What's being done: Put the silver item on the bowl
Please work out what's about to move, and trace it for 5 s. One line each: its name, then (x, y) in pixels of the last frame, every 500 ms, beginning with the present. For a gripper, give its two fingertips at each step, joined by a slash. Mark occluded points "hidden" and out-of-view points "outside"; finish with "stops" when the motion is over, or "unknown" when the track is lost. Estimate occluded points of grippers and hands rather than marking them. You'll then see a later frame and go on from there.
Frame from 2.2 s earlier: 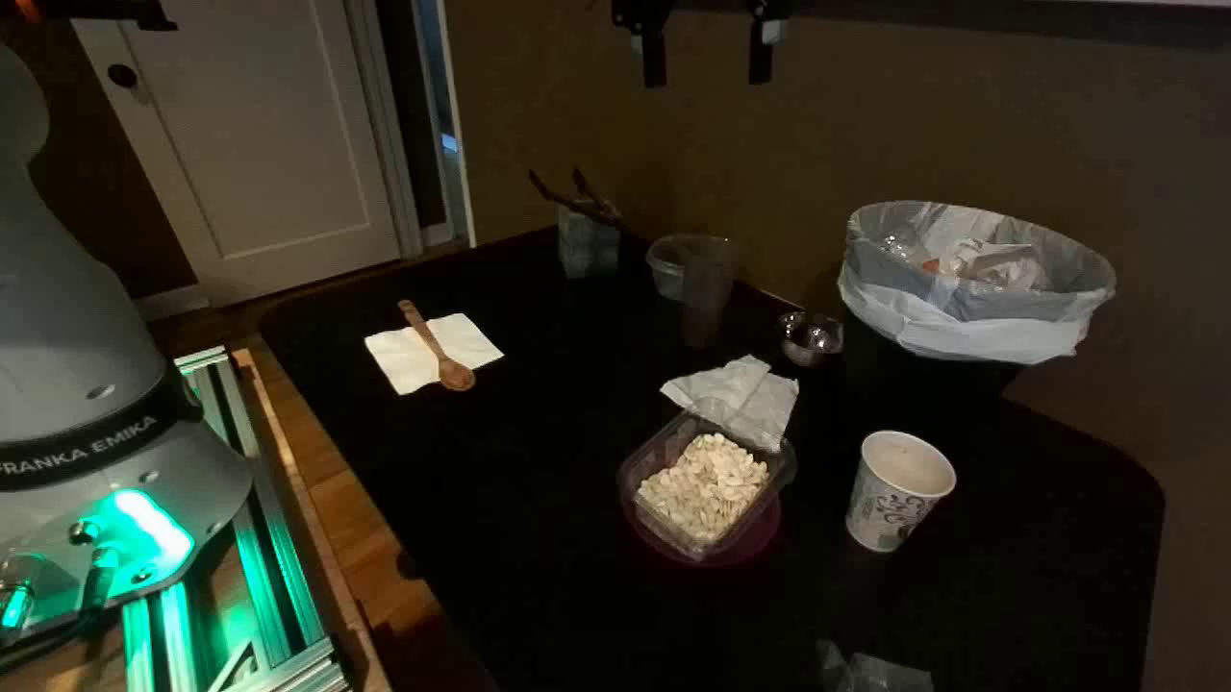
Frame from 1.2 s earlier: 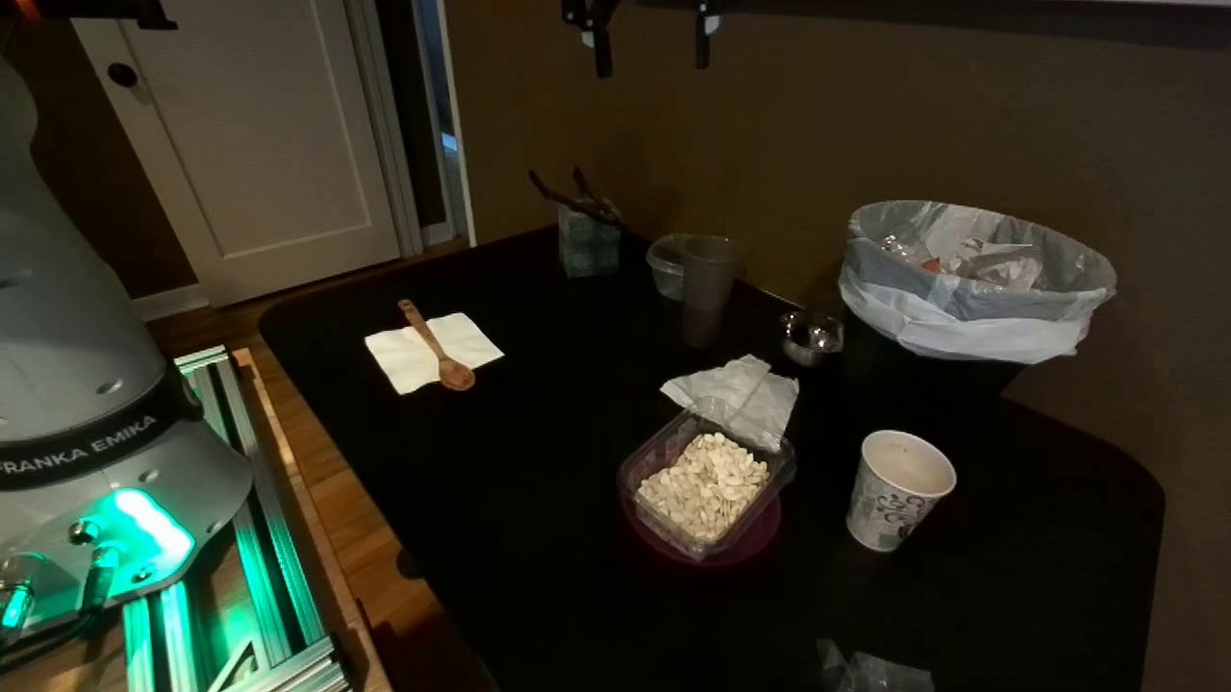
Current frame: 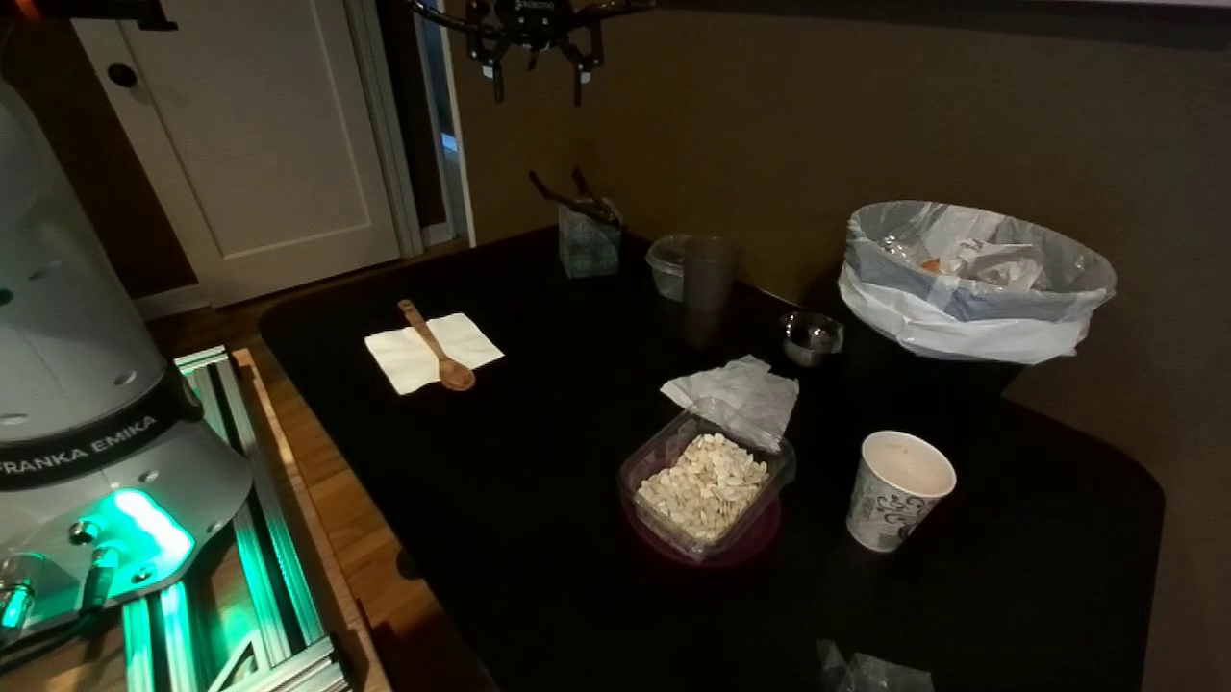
gripper: (576, 104)/(505, 102) (574, 112)/(511, 112) (555, 139)/(507, 137) (555, 146)/(512, 146) (557, 166)/(519, 173) (581, 164)/(545, 174) (589, 169)/(553, 179) (603, 177)/(568, 189) (614, 190)/(580, 203) (615, 197)/(582, 209) (612, 200)/(585, 211)

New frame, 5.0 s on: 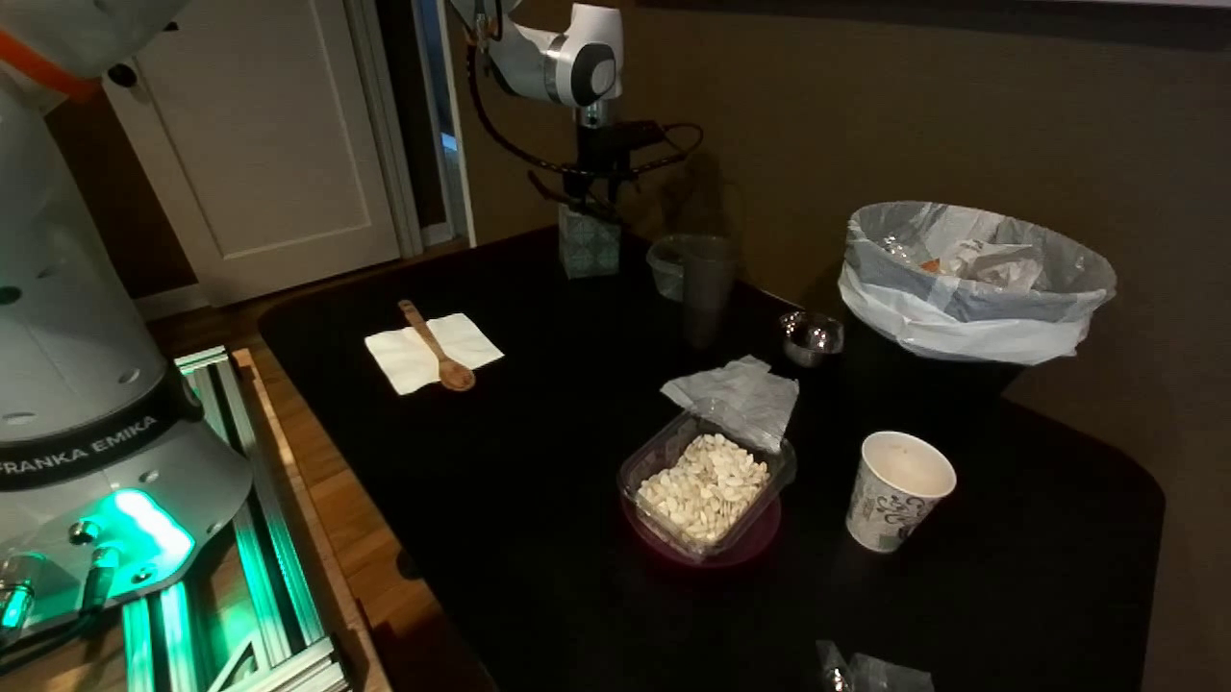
silver tongs with black tips: (579, 200) (583, 200) (586, 193) (599, 173) (610, 157) (627, 154) (653, 153) (667, 162) (683, 182) (684, 209) (680, 227)
gripper: (612, 200)/(585, 211) (607, 206)/(587, 213) (603, 204)/(592, 209) (606, 187)/(594, 191) (623, 168)/(611, 171) (644, 160)/(634, 165) (675, 161)/(666, 167) (685, 165)/(676, 171) (703, 188)/(694, 195) (703, 214)/(693, 221) (697, 230)/(687, 236)

